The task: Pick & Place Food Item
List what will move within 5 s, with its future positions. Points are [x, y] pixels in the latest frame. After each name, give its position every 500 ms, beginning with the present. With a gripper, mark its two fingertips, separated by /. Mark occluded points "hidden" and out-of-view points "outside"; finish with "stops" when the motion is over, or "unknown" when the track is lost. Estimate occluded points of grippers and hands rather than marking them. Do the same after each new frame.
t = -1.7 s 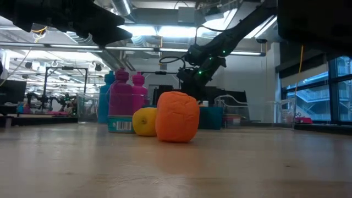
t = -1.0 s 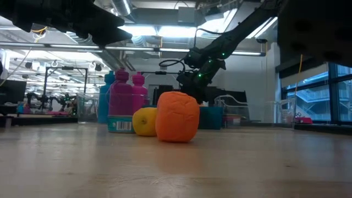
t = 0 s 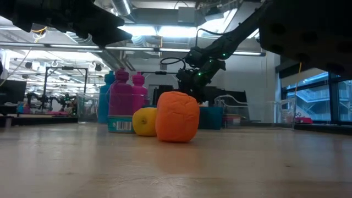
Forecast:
robot's left gripper: [132, 35]/[125, 24] [132, 35]/[125, 24] [131, 38]/[125, 27] [131, 38]/[125, 27] [131, 37]/[125, 25] [133, 27]/[128, 13] [132, 37]/[130, 23] [125, 61]/[124, 50] [118, 87]/[111, 87] [124, 103]/[110, 110] [122, 116]/[107, 126]
robot's right gripper: [173, 102]/[181, 108] [174, 103]/[183, 108] [166, 66]/[174, 73] [181, 17]/[187, 25] [220, 13]/[222, 27] outside/[237, 22] [235, 49]/[228, 63] [225, 35]/[217, 49] [206, 21]/[203, 37] [204, 20]/[202, 37] [204, 26]/[202, 41]

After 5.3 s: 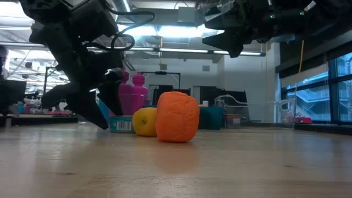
teal food can: [127, 124] [127, 124] [127, 124] [127, 124] [128, 124] [128, 124] [128, 124] [128, 124] [133, 124] [139, 123] [142, 123]
robot's left gripper: [122, 115]/[109, 125] [120, 117]/[114, 122] [121, 117]/[121, 117] [125, 111]/[125, 111] [126, 101]/[126, 101] [120, 100]/[115, 103] [122, 100]/[111, 105] [124, 112]/[114, 119] [126, 118]/[117, 126] [127, 127]/[122, 133] [125, 132]/[125, 132]
robot's right gripper: [204, 26]/[202, 42] [204, 27]/[202, 42] [205, 29]/[203, 44] [205, 29]/[203, 44] [205, 29]/[203, 44] [205, 32]/[203, 47] [205, 33]/[203, 47] [205, 33]/[203, 48] [206, 36]/[204, 50] stops

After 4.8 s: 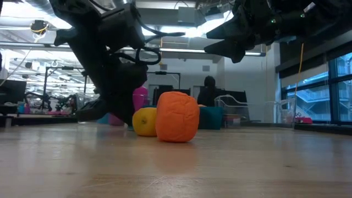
teal food can: [143, 123] [141, 122] [138, 115] [142, 107] [159, 91] [169, 77] [170, 106] [168, 125] stops
yellow lemon: [147, 122] [147, 122] [147, 122] [147, 122] [147, 122] [147, 122] [146, 122] [123, 122] stops
robot's left gripper: [125, 131]/[123, 134] [126, 130]/[126, 130] [133, 107]/[133, 107] [135, 102]/[135, 102] [153, 79]/[153, 79] [160, 68]/[160, 68] [166, 60]/[166, 60] [165, 60]/[165, 60] [154, 67]/[154, 67] [151, 40]/[151, 39] [146, 41]/[145, 37]
robot's right gripper: [206, 36]/[204, 50] [206, 36]/[204, 50] [206, 36]/[204, 50] [206, 37]/[204, 50] [213, 55]/[208, 63] [214, 65]/[207, 59] [208, 67]/[196, 57] [206, 74]/[193, 63] [200, 74]/[186, 64] [203, 89]/[186, 76] [197, 116]/[179, 99]

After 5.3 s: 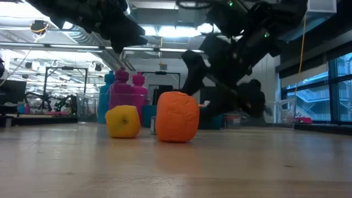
teal food can: [168, 125] [166, 125] [167, 125] [170, 123] [180, 123] [195, 106] [210, 94] [224, 90] [237, 87] [234, 94] [231, 100]
robot's left gripper: [146, 42]/[145, 34] [146, 42]/[145, 34] [146, 42]/[144, 34] [146, 43]/[144, 35] [146, 43]/[144, 35] [145, 44]/[144, 37] [145, 45]/[143, 38] [144, 47]/[142, 39] stops
robot's right gripper: [193, 119]/[177, 102] [192, 128]/[178, 113] [187, 137]/[179, 126] [182, 128]/[181, 128] [186, 125]/[186, 125] [202, 103]/[202, 103] [219, 71]/[219, 71] [235, 78]/[235, 78] [237, 83]/[237, 83] [233, 93]/[233, 93] [228, 100]/[228, 100]

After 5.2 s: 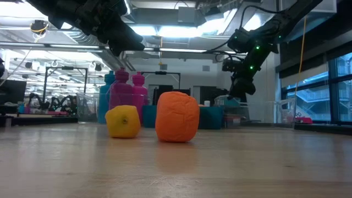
teal food can: [229, 102] [230, 106] [230, 109] stops
robot's left gripper: [144, 47]/[142, 40] [142, 50]/[140, 43] [141, 51]/[139, 44] [141, 51]/[139, 44] [141, 51]/[139, 44] [141, 51]/[139, 45] [140, 52]/[138, 46] [126, 62]/[121, 56] [126, 57]/[116, 48] [135, 71]/[112, 64] [136, 102]/[108, 110]
robot's right gripper: [227, 99]/[227, 99] [223, 103]/[223, 103] [227, 105]/[227, 105] [226, 106]/[226, 105] [227, 100]/[228, 97] [220, 45]/[223, 49] [225, 10]/[223, 22] [236, 10]/[229, 27] [215, 22]/[209, 39] [219, 10]/[209, 31] outside/[216, 23]

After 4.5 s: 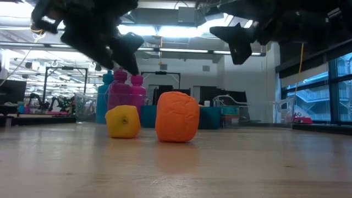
yellow lemon: [123, 122] [123, 122] [123, 121] [130, 121] [135, 121] [135, 121] [134, 121] [128, 121] [117, 121] [112, 122] [110, 122]
robot's left gripper: [135, 71]/[112, 64] [136, 102]/[108, 110] [136, 106]/[109, 112] [135, 126]/[109, 132] [141, 127]/[120, 132] [133, 130]/[122, 132] [137, 128]/[119, 132] [138, 100]/[115, 100] [129, 104]/[99, 97] [122, 134]/[89, 136] [121, 133]/[92, 136]
robot's right gripper: [219, 10]/[209, 31] outside/[216, 23] outside/[218, 21] outside/[217, 22] stops

